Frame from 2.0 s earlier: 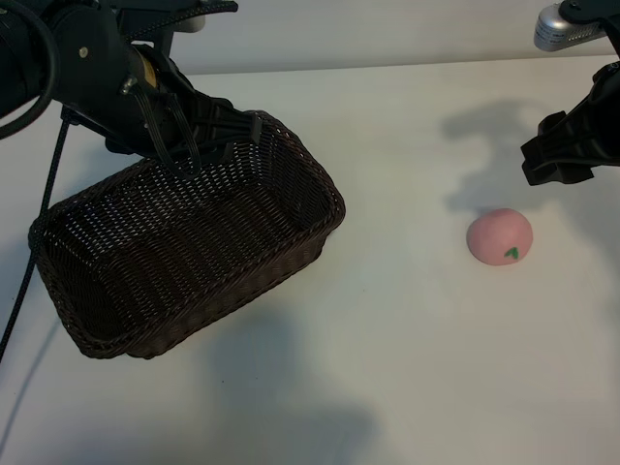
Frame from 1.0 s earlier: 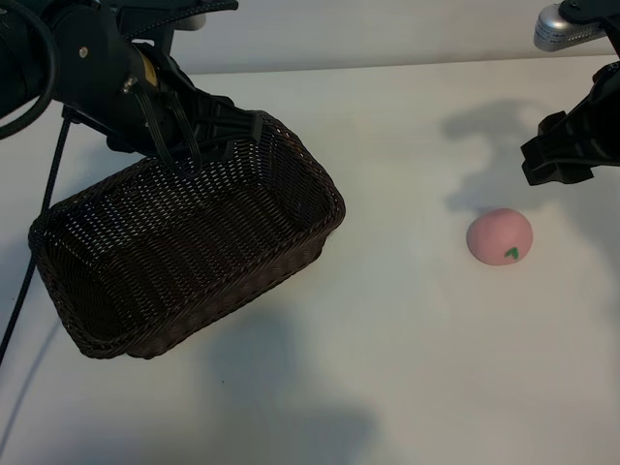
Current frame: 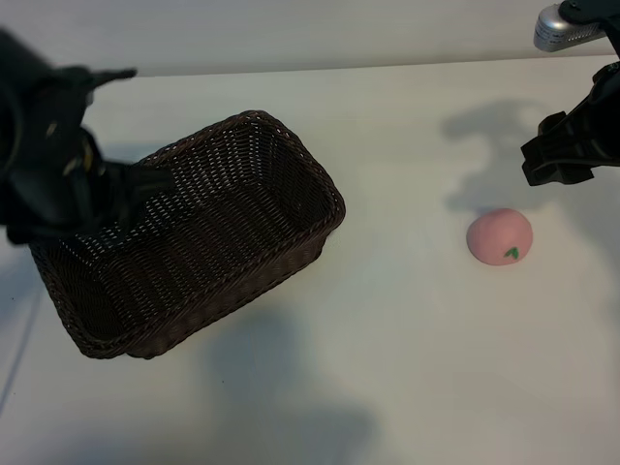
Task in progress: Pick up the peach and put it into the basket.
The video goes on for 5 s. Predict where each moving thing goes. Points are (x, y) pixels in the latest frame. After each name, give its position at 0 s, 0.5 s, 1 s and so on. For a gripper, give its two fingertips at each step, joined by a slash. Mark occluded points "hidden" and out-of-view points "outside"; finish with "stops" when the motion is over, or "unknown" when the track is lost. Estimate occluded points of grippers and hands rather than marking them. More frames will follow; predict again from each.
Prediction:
dark brown wicker basket: (187, 235) (187, 235) (187, 235) (187, 235) (187, 235) (188, 235) (206, 230) (209, 223) (207, 192) (221, 176) (265, 167)
left gripper: (19, 240)/(122, 230) (13, 278)/(104, 260) (10, 307)/(93, 283) (6, 306)/(88, 281) (12, 308)/(99, 285) (38, 322)/(122, 298) (57, 312)/(112, 298) (59, 289)/(97, 281) (49, 261)/(83, 253) (52, 233)/(85, 226) (89, 188)/(125, 187)

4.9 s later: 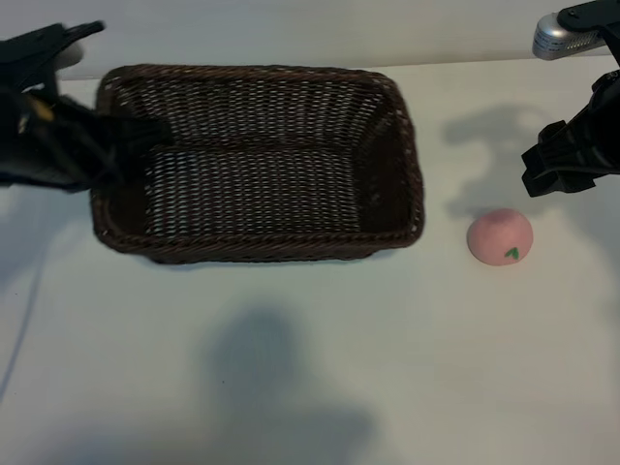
dark brown wicker basket: (258, 167) (302, 170) (316, 185) stops
left gripper: (79, 189)/(116, 188) (139, 182)/(174, 180) (161, 201)/(194, 197) (162, 206)/(197, 200) outside outside outside outside outside outside outside

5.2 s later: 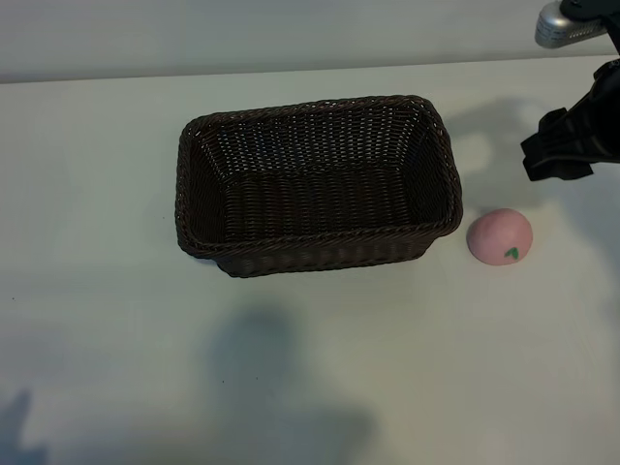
pink peach with green leaf: (500, 236) (500, 236) (499, 237) (499, 240) (504, 197) (478, 152) (425, 154) (376, 168) (362, 207) (374, 214) (374, 214)
right gripper: (533, 179)/(568, 178) (518, 208)/(559, 202) (503, 237)/(547, 229) (505, 249)/(529, 243) (516, 203)/(529, 197) (491, 155)/(505, 148) (436, 157)/(451, 149) (382, 170)/(396, 163) (349, 169)/(393, 165) (381, 134)/(435, 125) (542, 97)/(592, 85)

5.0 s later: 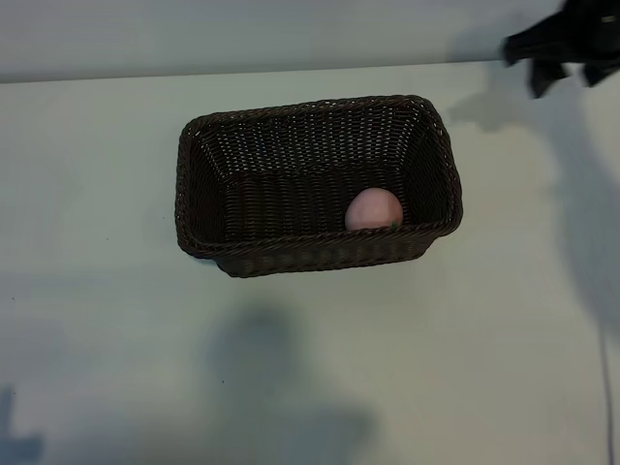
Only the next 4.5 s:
right gripper: (537, 96)/(590, 84) (606, 105)/(618, 95) outside outside outside outside outside outside outside outside

